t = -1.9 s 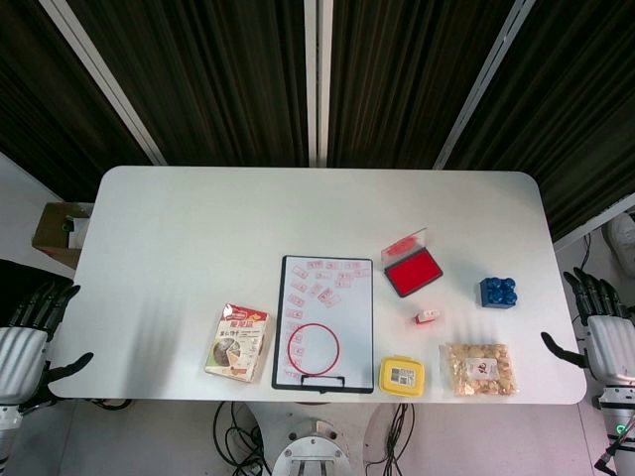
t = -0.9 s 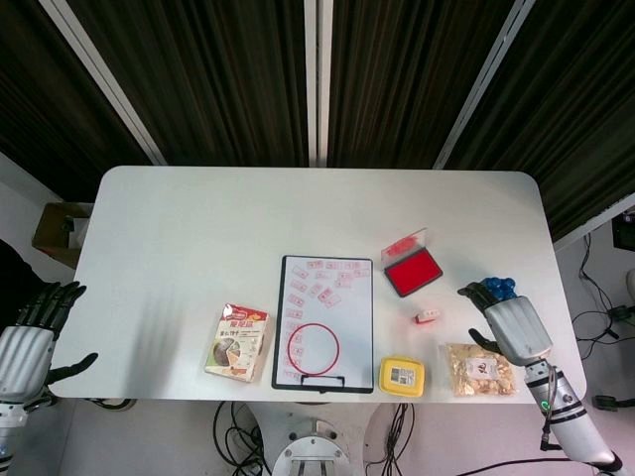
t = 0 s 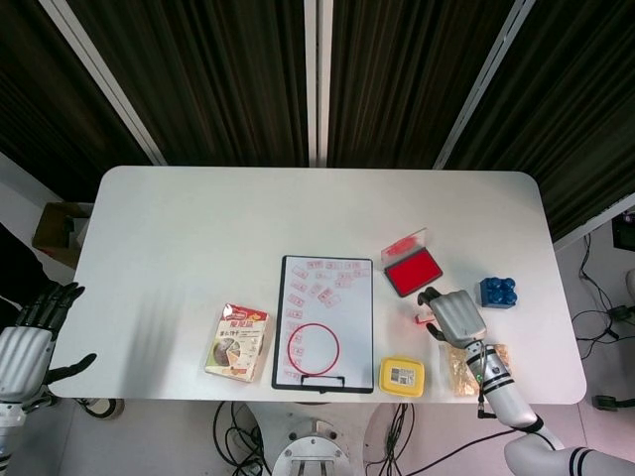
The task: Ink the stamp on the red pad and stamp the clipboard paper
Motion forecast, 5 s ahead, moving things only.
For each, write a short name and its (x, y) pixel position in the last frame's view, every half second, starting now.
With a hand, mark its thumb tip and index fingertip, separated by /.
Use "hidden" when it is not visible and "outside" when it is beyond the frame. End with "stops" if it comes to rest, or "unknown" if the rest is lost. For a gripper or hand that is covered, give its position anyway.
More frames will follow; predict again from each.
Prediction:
small white and red stamp: (427, 316) (427, 316) (427, 315) (433, 296) (431, 268) (421, 268) (420, 267) (422, 264) (405, 273) (380, 278) (366, 277)
left hand: (95, 356)/(84, 288) (94, 355)/(82, 287) (94, 355)/(82, 287) (92, 355)/(80, 287) (90, 353)/(78, 286) (92, 350)/(79, 283) (89, 349)/(76, 281) (89, 350)/(75, 281) (89, 351)/(76, 283) (85, 354)/(70, 286) (85, 351)/(70, 283)
right hand: (428, 324)/(419, 302) (426, 322)/(420, 306) (426, 319)/(422, 307) (431, 300)/(429, 289) (428, 273)/(426, 261) (419, 274)/(415, 262) (417, 274)/(413, 262) (419, 270)/(415, 258) (404, 279)/(399, 267) (379, 284)/(374, 273) (365, 283)/(360, 272)

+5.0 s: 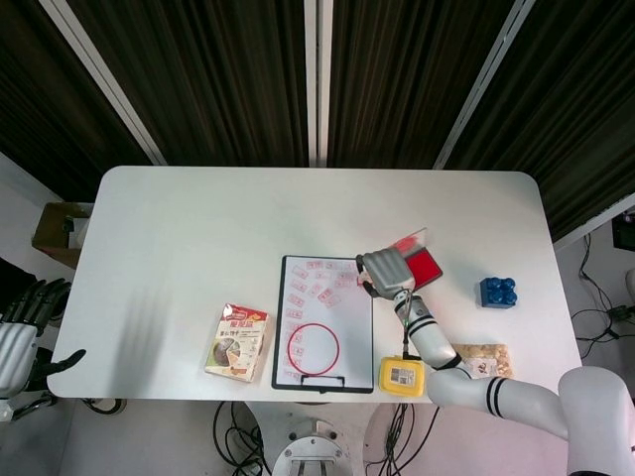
small white and red stamp: (366, 277) (363, 277) (362, 278) (361, 279) (361, 277) (361, 268) (400, 291) (421, 311) (424, 316) stops
right hand: (365, 283)/(360, 272) (362, 283)/(356, 272) (361, 284)/(355, 273) (360, 285)/(355, 274) (359, 283)/(354, 272) (360, 274)/(356, 263) (399, 297)/(395, 286) (421, 316)/(417, 305) (423, 322)/(418, 311) (423, 323)/(416, 311) (427, 326)/(415, 302)

